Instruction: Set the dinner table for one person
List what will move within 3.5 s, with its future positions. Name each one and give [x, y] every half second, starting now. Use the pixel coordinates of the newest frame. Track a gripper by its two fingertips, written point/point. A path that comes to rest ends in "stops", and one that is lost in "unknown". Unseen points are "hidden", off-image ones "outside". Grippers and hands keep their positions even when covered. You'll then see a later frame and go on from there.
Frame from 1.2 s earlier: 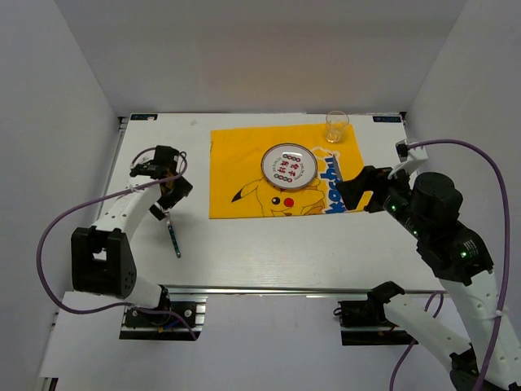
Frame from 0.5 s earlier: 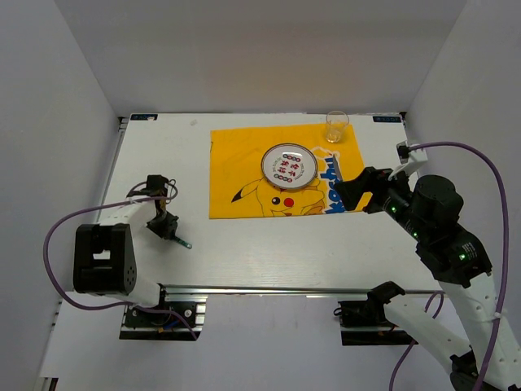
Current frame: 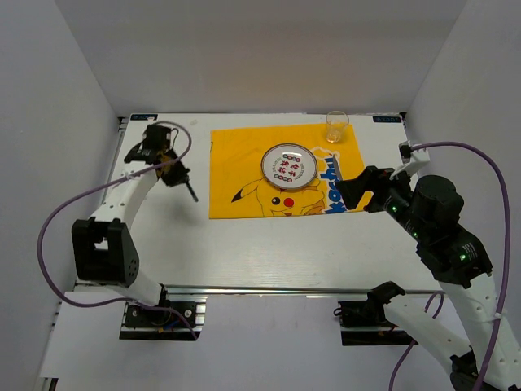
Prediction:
fork with green handle: [183, 177] [238, 185] [239, 182] [241, 182] [243, 185] stops
robot's left gripper: [187, 180]/[188, 180] [237, 194]/[238, 194] [237, 191]/[238, 191] [241, 190]/[242, 190] [243, 194]/[244, 194] [240, 194]/[248, 193] [218, 176]/[244, 173] [143, 191]/[175, 179]
robot's right gripper: [337, 182]/[363, 179] [344, 185]/[371, 183] [345, 189]/[372, 186] [345, 190]/[373, 187] [345, 190]/[373, 188] [345, 190]/[373, 188] [354, 188]/[384, 187] [390, 207]/[425, 209]

